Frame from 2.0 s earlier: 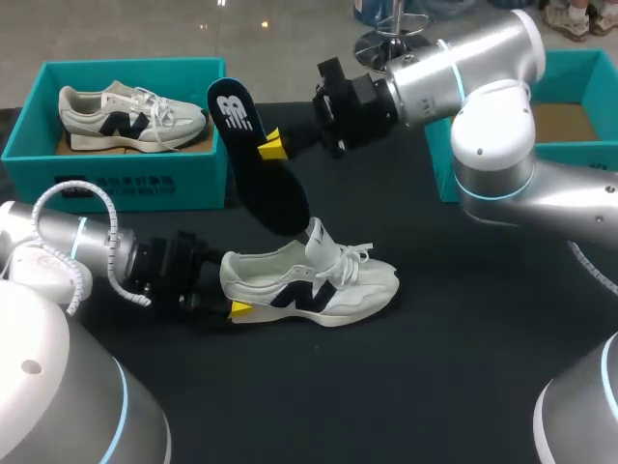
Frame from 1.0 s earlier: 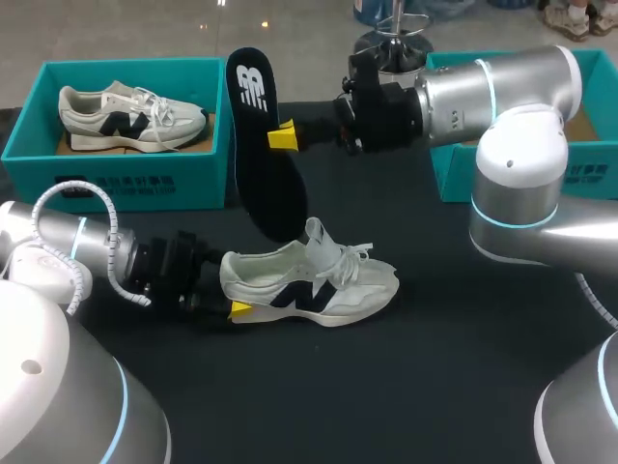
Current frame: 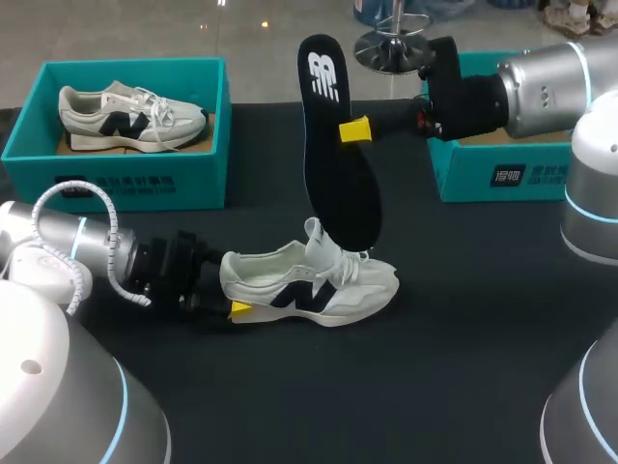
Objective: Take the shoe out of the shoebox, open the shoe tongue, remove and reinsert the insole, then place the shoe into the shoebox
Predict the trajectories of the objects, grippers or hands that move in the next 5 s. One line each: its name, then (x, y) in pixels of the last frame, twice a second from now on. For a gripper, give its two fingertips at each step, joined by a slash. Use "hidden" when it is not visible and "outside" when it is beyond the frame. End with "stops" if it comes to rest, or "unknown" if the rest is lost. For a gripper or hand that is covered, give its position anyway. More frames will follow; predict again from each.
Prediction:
black and blue insole: (337, 146) (342, 150) (347, 154) (368, 165) (380, 170) stops
robot's left gripper: (253, 274)/(250, 308) (253, 274)/(250, 308) (253, 274)/(250, 308) (253, 274)/(250, 308) (253, 274)/(250, 308) (253, 274)/(250, 308) (253, 271)/(249, 312) (242, 268)/(237, 309) (237, 255)/(233, 297) (237, 249)/(232, 290) (237, 249)/(232, 290)
robot's right gripper: (340, 133)/(340, 133) (346, 141)/(346, 141) (350, 139)/(350, 139) (369, 149)/(369, 149) (382, 154)/(382, 154) stops

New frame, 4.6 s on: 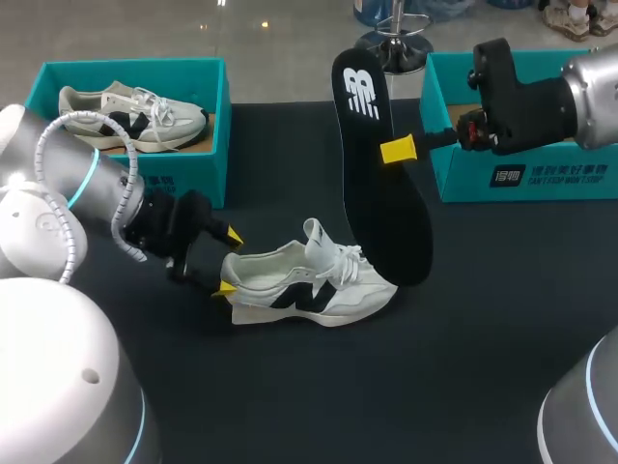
robot's left gripper: (237, 249)/(232, 290) (237, 249)/(232, 290) (237, 252)/(231, 293) (229, 250)/(229, 291) (229, 242)/(228, 280) (228, 242)/(229, 281) (232, 239)/(232, 279) (236, 240)/(235, 281) (254, 230)/(253, 271) (284, 222)/(286, 262) (297, 228)/(298, 266)

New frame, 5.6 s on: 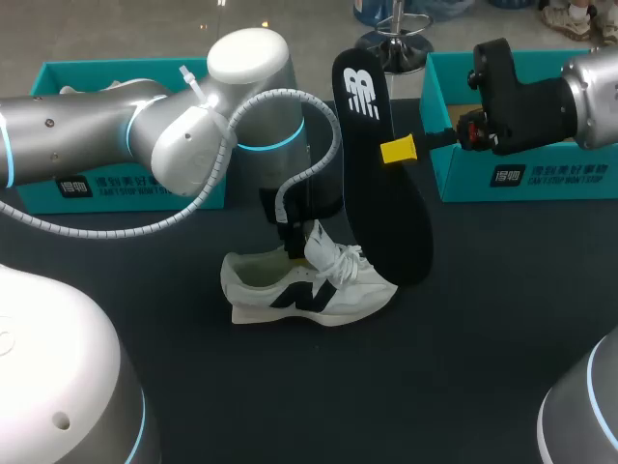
white sneaker with black logo: (309, 283) (306, 274) (303, 264) (306, 263) (306, 258) (307, 256) (314, 262) (320, 267) (323, 270) (326, 273) (327, 275)
robot's left gripper: (301, 249)/(301, 262) (294, 261)/(295, 263) (294, 249)/(293, 251) (297, 235)/(296, 237) (307, 230)/(304, 231) (316, 231)/(314, 231) (325, 235)/(323, 234) (331, 245)/(328, 245) (357, 244)/(330, 239) (360, 193)/(311, 194) (338, 159)/(295, 164)

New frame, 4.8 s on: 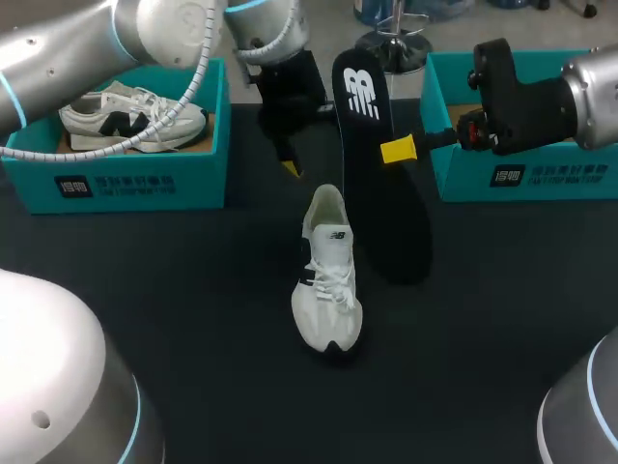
black and blue insole: (380, 170) (380, 170) (386, 143) (392, 119) (391, 104) (376, 99) (363, 104) (355, 110) (350, 108) (343, 110) (330, 110)
robot's left gripper: (351, 169)/(303, 174) (333, 159)/(290, 164) (341, 118)/(301, 139) (332, 95)/(307, 129) (328, 93)/(313, 130) (337, 83)/(331, 125) (340, 87)/(338, 129) (343, 98)/(342, 127) (348, 114)/(348, 117) (339, 111)/(339, 114) (327, 109)/(327, 112)
robot's right gripper: (383, 155)/(383, 155) (383, 155)/(383, 155) (394, 121)/(394, 121) (404, 100)/(404, 100) (406, 78)/(406, 79) (388, 72)/(388, 73) (367, 80)/(367, 81) (358, 86)/(358, 87) (351, 86)/(351, 87) (370, 84)/(370, 110) (385, 81)/(384, 115)

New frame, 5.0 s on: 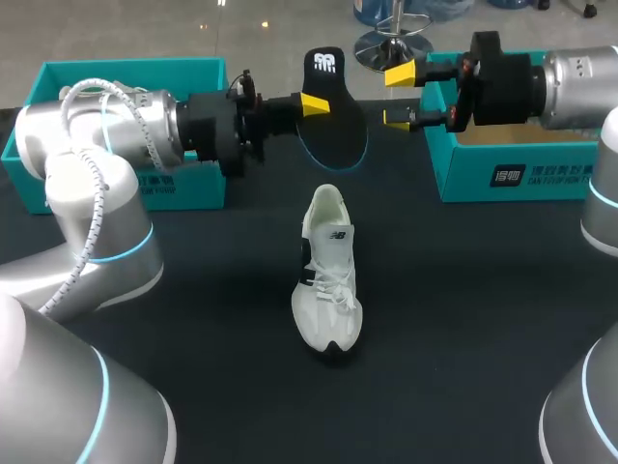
black and blue insole: (330, 110) (329, 110) (328, 107) (326, 103) (324, 100) (323, 92) (325, 97) (326, 107) (326, 117) (330, 129) (335, 135)
robot's left gripper: (327, 109)/(327, 112) (326, 109)/(326, 112) (325, 110)/(325, 113) (324, 102)/(324, 106) (321, 96)/(322, 100) (319, 93)/(320, 97) (323, 98)/(323, 100) (321, 103)/(321, 103) (324, 104)/(324, 103) (328, 119)/(328, 116) (334, 119)/(333, 116)
robot's right gripper: (385, 81)/(384, 115) (414, 98)/(410, 139) (448, 92)/(446, 133) (447, 93)/(445, 134) (447, 93)/(445, 134) (447, 93)/(445, 134) (447, 93)/(445, 134) (447, 93)/(445, 134) (447, 93)/(445, 134) (447, 93)/(445, 134) (436, 72)/(453, 108)

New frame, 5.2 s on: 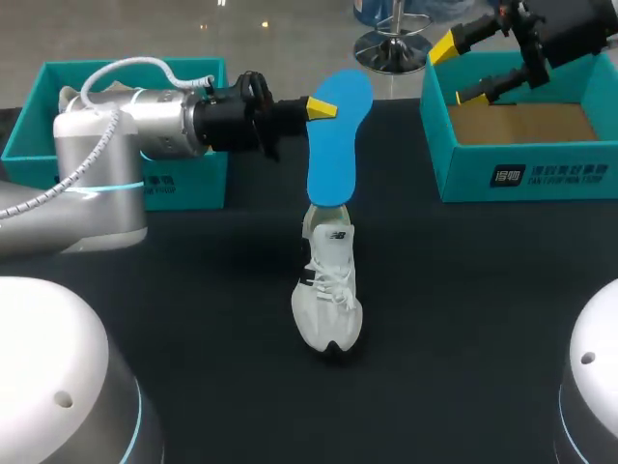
black and blue insole: (337, 135) (346, 130) (351, 131) (355, 132) (356, 133) (354, 134) (353, 134) (353, 134) (349, 133) (344, 131) (342, 132)
robot's left gripper: (335, 117)/(335, 114) (342, 113)/(342, 109) (345, 113)/(345, 109) (352, 112)/(352, 109) (353, 115)/(353, 112) (350, 115)/(350, 112) (348, 116)/(348, 113) (349, 117)/(349, 113) (343, 112)/(343, 108) (338, 111)/(338, 108) (338, 111)/(338, 108)
robot's right gripper: (430, 63)/(455, 97) (406, 63)/(448, 96) (397, 62)/(448, 86) (363, 76)/(422, 91) (335, 80)/(398, 86) (322, 86)/(385, 86) (318, 82)/(381, 82) (311, 73)/(375, 78) (330, 63)/(386, 81) (363, 67)/(408, 96) (375, 70)/(405, 108)

